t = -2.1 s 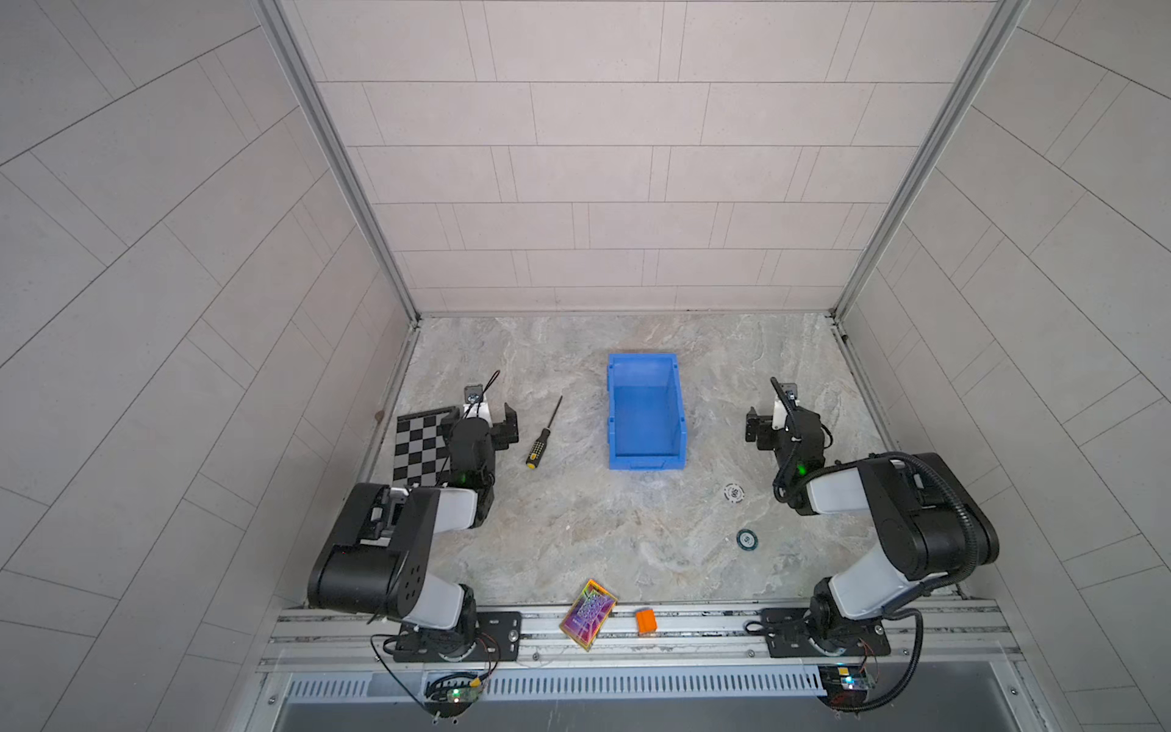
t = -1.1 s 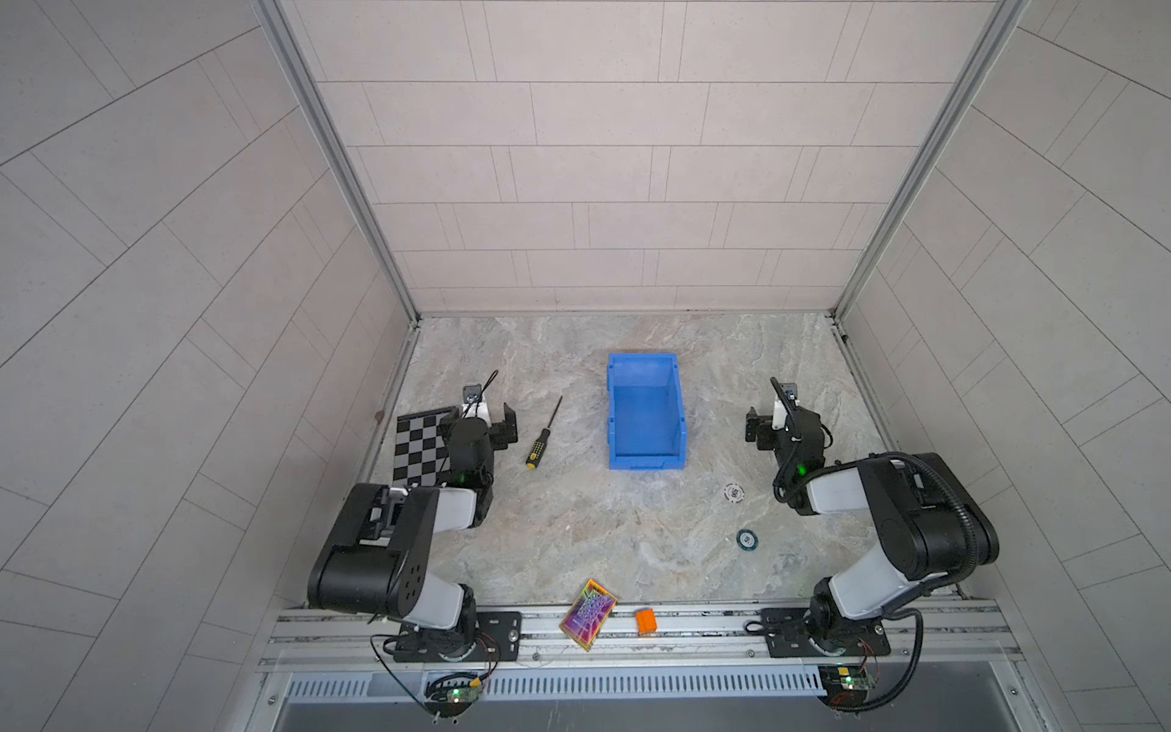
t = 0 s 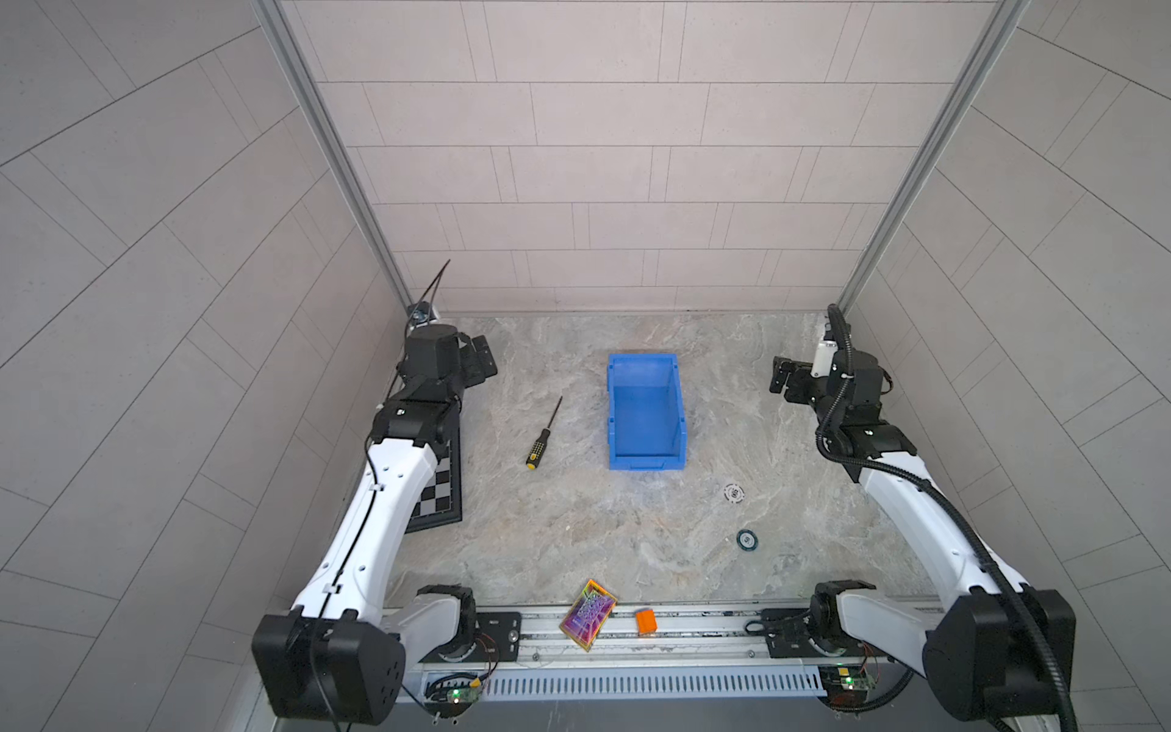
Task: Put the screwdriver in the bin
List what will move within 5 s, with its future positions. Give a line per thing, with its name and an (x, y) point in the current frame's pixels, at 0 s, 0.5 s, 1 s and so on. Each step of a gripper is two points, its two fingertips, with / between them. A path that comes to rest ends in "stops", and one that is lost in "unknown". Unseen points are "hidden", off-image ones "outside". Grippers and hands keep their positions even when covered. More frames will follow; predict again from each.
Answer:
black and yellow screwdriver: (543, 434) (543, 434) (543, 434) (543, 434) (543, 434) (545, 434) (553, 420) hidden hidden hidden (651, 417)
left gripper: (432, 340)/(483, 337) (507, 424)/(550, 430) (514, 448)/(555, 454) (514, 449)/(551, 456) (519, 448)/(551, 456) (525, 448)/(550, 455) (535, 436)/(557, 442) (577, 429)/(599, 435) (627, 430)/(649, 438) stops
right gripper: (776, 361)/(805, 371) (754, 397)/(770, 422) (750, 410)/(763, 439) (750, 415)/(764, 444) (751, 419)/(766, 449) (756, 422)/(769, 451) (760, 423)/(772, 453) stops

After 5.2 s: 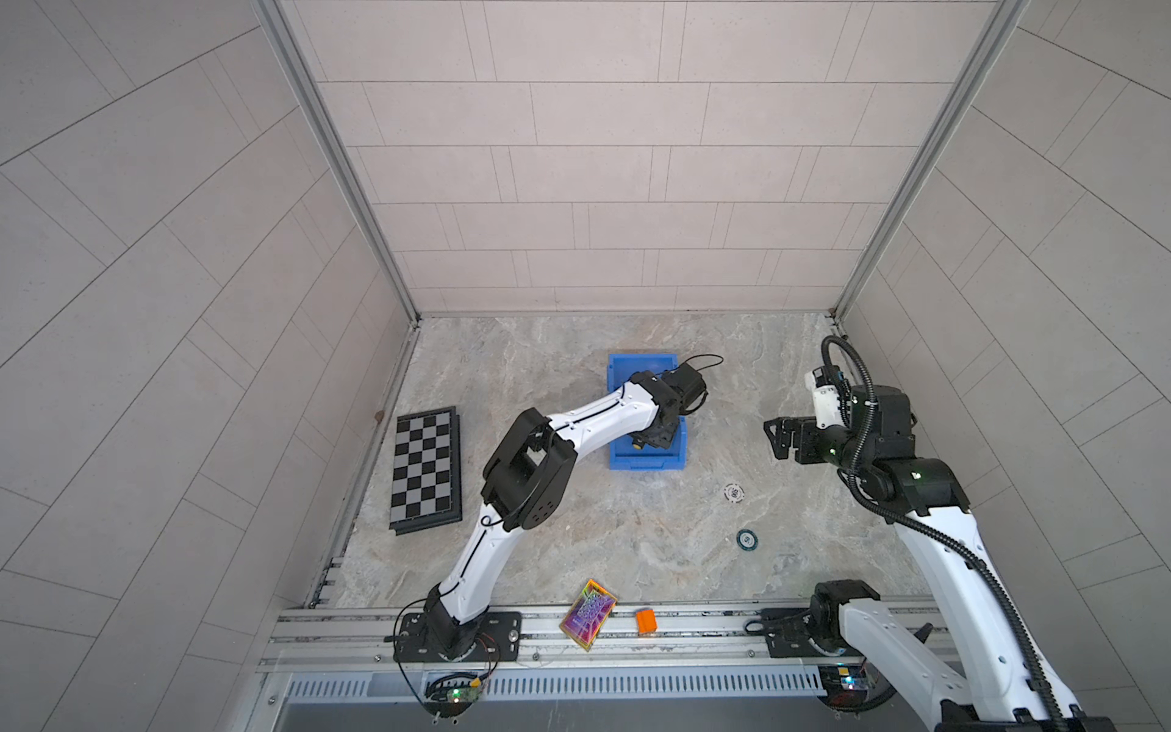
left gripper: (637, 434)/(659, 441) (636, 433)/(658, 441) (631, 432)/(656, 440) (629, 428)/(662, 439) (639, 393)/(670, 404) (548, 369)/(590, 372) (467, 351)/(519, 347) (450, 355)/(506, 347) (463, 355)/(517, 346) (448, 383)/(501, 372) (423, 421)/(475, 407)
right gripper: (765, 425)/(778, 457) (765, 425)/(778, 457) (765, 425)/(778, 458) (765, 428)/(779, 461) (767, 426)/(779, 459) (760, 416)/(770, 446) (757, 404)/(766, 432) (776, 396)/(785, 426) (786, 399)/(796, 429) (780, 405)/(801, 427) (768, 415)/(805, 425)

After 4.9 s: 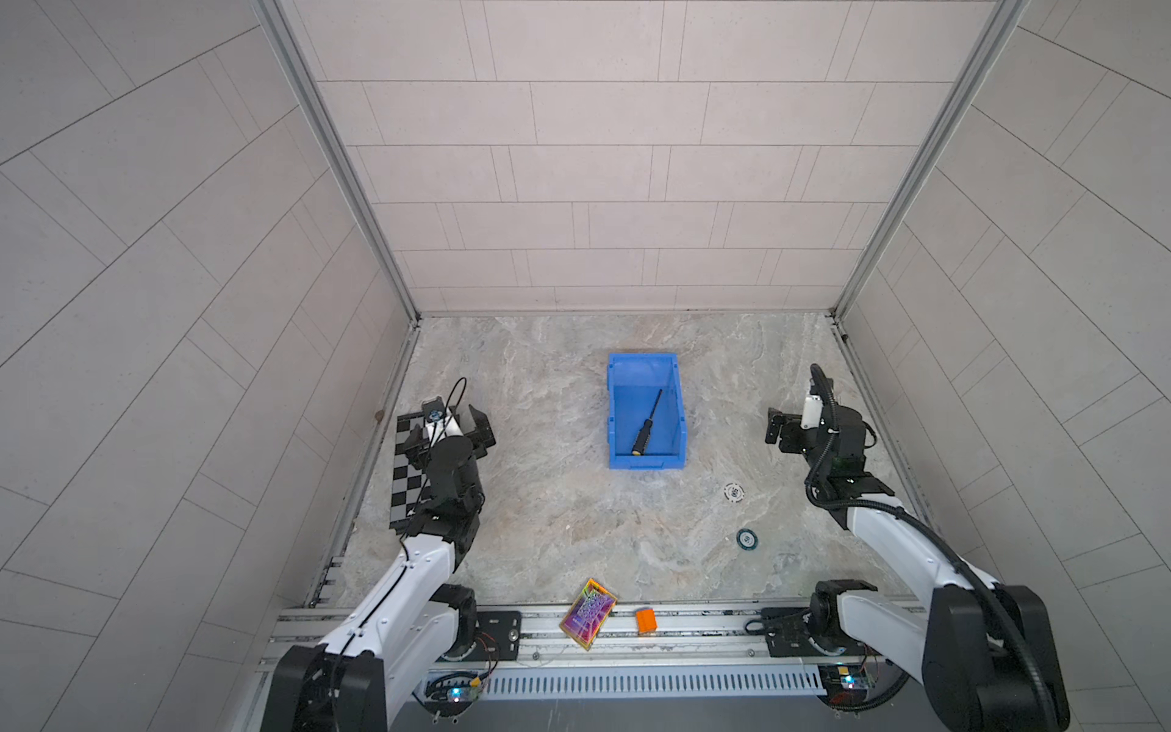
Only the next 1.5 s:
left gripper: (419, 421)/(472, 406) (439, 415)/(490, 405) (454, 406)/(506, 402) (457, 406)/(510, 403)

